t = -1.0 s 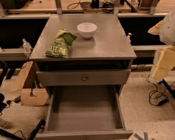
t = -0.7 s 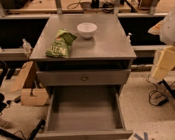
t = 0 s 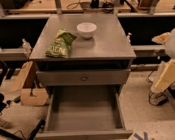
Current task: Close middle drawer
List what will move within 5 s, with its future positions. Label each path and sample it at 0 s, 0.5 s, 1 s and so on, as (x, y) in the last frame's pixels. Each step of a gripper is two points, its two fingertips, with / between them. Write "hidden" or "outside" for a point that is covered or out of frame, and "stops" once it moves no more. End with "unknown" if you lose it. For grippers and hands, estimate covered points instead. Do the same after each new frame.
robot gripper: (152, 40)/(152, 91) (151, 57)/(150, 106) (150, 75)/(148, 121) (147, 78)/(144, 123) (144, 90)/(138, 132) (139, 107)/(132, 139) (134, 126)/(126, 139) (130, 134)/(123, 139) (129, 138)/(122, 139) outside outside

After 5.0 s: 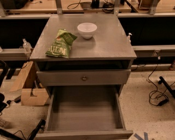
gray wooden drawer: (85, 112) (85, 112) (85, 110) (85, 108) (85, 105) (85, 103) (85, 101) (85, 100) (85, 98) (85, 97) (84, 94)
robot gripper: outside outside (107, 137)/(107, 138) (106, 134)/(106, 135) (105, 131)/(105, 132) (104, 127)/(104, 129) (102, 124)/(102, 125) (100, 122)/(100, 124) (99, 121)/(99, 122) (98, 115)/(98, 117) (96, 109)/(96, 110)

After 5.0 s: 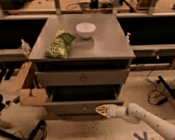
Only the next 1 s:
gray wooden drawer: (84, 94) (84, 91) (84, 88)
robot gripper: (96, 109)/(96, 110) (96, 106)/(96, 108) (94, 99)/(94, 101)

